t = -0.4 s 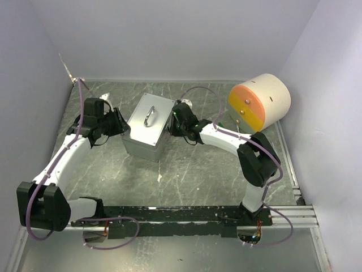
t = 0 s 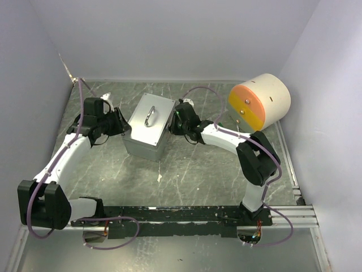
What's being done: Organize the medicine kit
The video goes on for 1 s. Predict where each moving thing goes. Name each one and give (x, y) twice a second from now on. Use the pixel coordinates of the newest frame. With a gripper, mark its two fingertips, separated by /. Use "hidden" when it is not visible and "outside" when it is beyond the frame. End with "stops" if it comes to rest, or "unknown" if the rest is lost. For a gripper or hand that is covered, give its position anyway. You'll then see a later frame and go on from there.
robot's left gripper: (126, 130)/(131, 128) (109, 120)/(126, 117) (87, 128)/(106, 125)
robot's right gripper: (169, 129)/(172, 130) (188, 126)/(199, 127) (211, 131)/(229, 131)

